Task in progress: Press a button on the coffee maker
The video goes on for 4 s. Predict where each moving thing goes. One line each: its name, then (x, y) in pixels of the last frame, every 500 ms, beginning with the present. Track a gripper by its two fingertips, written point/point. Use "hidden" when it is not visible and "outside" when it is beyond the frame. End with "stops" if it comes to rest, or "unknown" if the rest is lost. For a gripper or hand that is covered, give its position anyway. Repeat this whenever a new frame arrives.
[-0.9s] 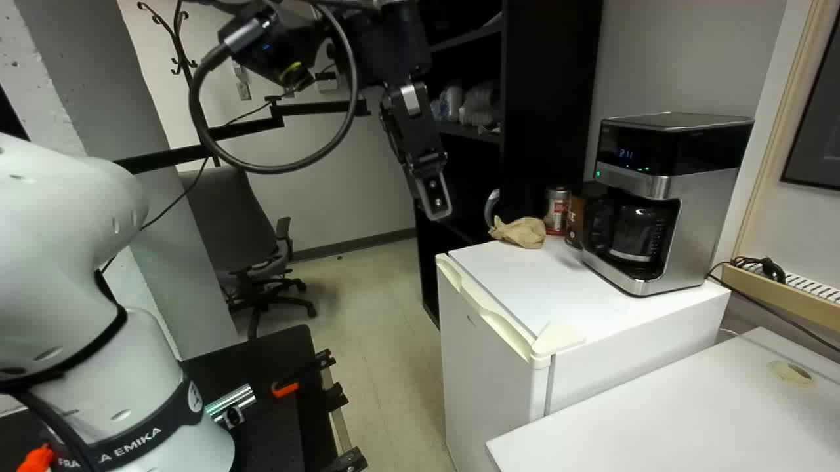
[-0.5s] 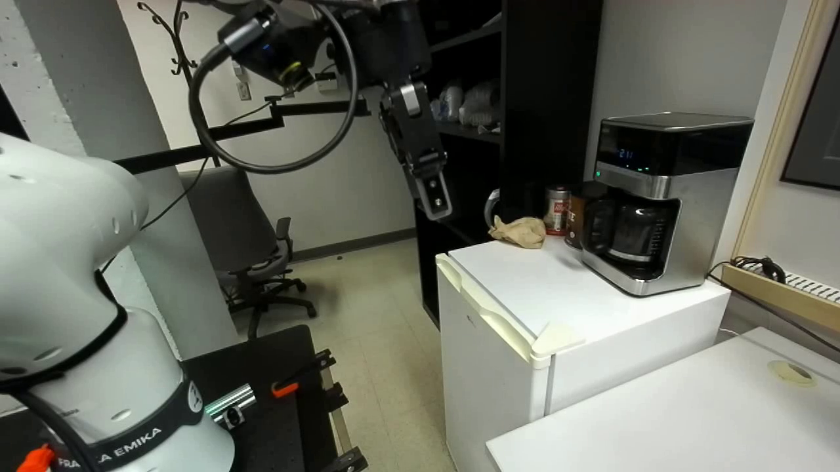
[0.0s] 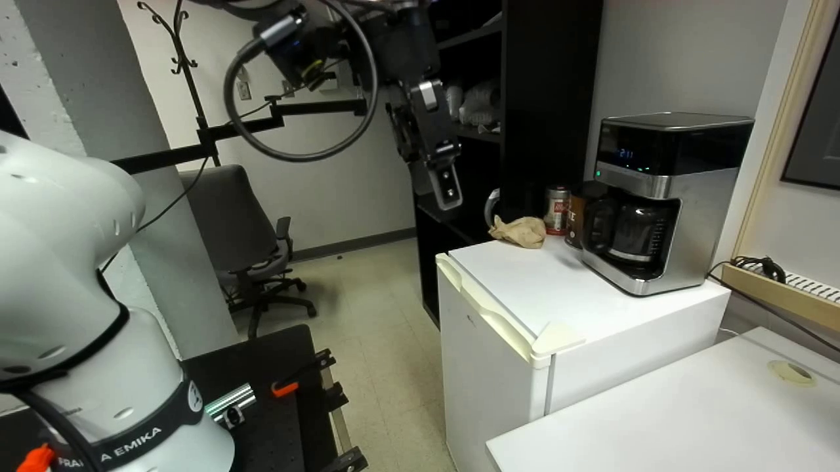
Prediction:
black two-finger robot gripper: (451, 207)/(424, 193) (516, 181)/(486, 180) (581, 155)/(547, 168) (586, 168)/(579, 172) (591, 173)/(585, 176) (595, 177)/(590, 180) stops

